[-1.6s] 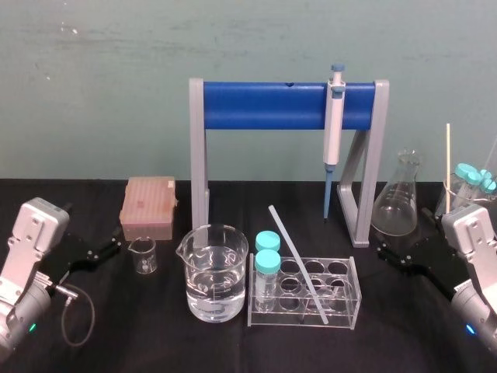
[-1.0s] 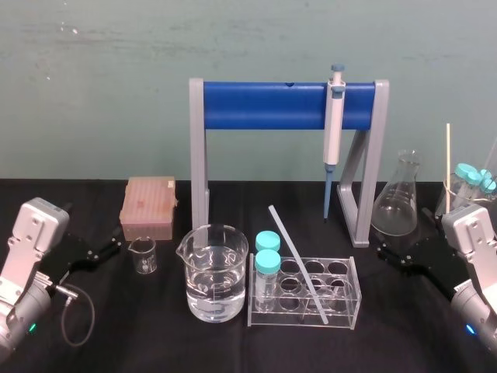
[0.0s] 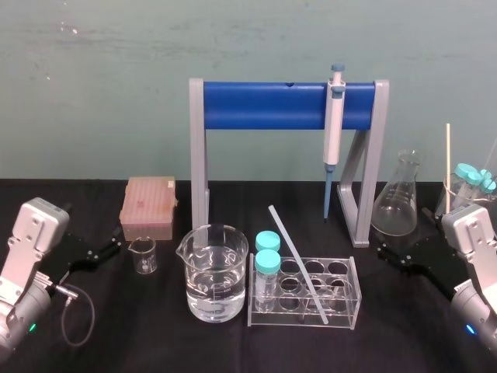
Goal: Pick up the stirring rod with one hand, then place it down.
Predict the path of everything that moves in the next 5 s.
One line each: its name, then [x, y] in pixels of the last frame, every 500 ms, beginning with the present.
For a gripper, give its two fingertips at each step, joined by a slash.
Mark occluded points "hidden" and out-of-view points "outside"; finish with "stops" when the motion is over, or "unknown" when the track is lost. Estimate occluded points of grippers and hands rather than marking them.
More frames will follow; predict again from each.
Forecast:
translucent white stirring rod: [299, 264] [299, 264] [299, 264] [299, 264] [299, 264] [299, 264] [301, 264] [304, 262] [306, 248] [315, 212] [335, 169]
robot's right gripper: [377, 233]/[420, 211] [363, 191]/[404, 173] [278, 183]/[311, 163] [263, 228]/[293, 203] [259, 234]/[289, 208] [260, 233]/[289, 207] [266, 227]/[283, 212] [275, 222]/[279, 218] [277, 208]/[280, 205] [303, 159]/[306, 156] [337, 98]/[341, 95]

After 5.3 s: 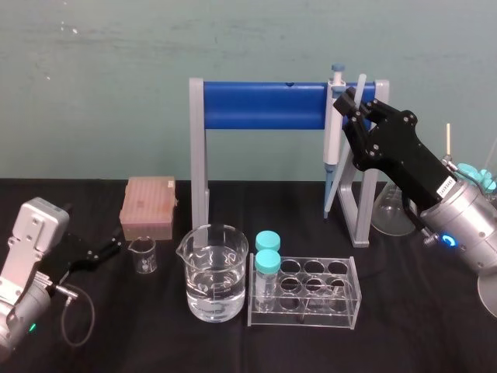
translucent white stirring rod: [346, 144] [346, 147] [346, 150] [346, 153] [344, 154] [342, 154] [341, 156] [336, 168] [326, 194] [316, 221] [310, 242]
robot's right gripper: [339, 95]/[343, 92] [338, 100]/[342, 97] [338, 102]/[341, 99] [337, 104]/[341, 102] [335, 105]/[339, 102] [333, 107]/[337, 104] [332, 108]/[335, 105] [329, 113]/[332, 110] [311, 166]/[314, 163] [301, 182]/[304, 179] [290, 202]/[293, 199]

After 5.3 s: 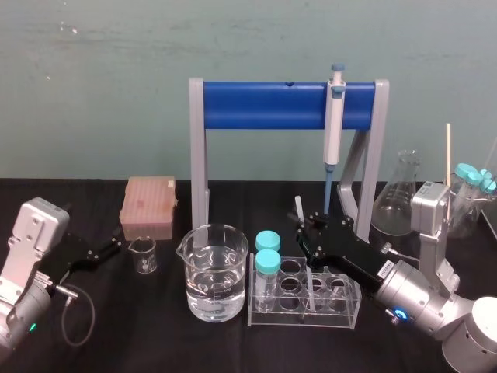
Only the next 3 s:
translucent white stirring rod: [306, 253] [306, 255] [302, 261] [300, 264] stops
robot's right gripper: [286, 214]/[289, 212] [285, 215]/[288, 213] [278, 218]/[291, 207] [277, 217]/[305, 194] [375, 193]/[418, 185] [389, 211]/[433, 206] [389, 209]/[433, 204]

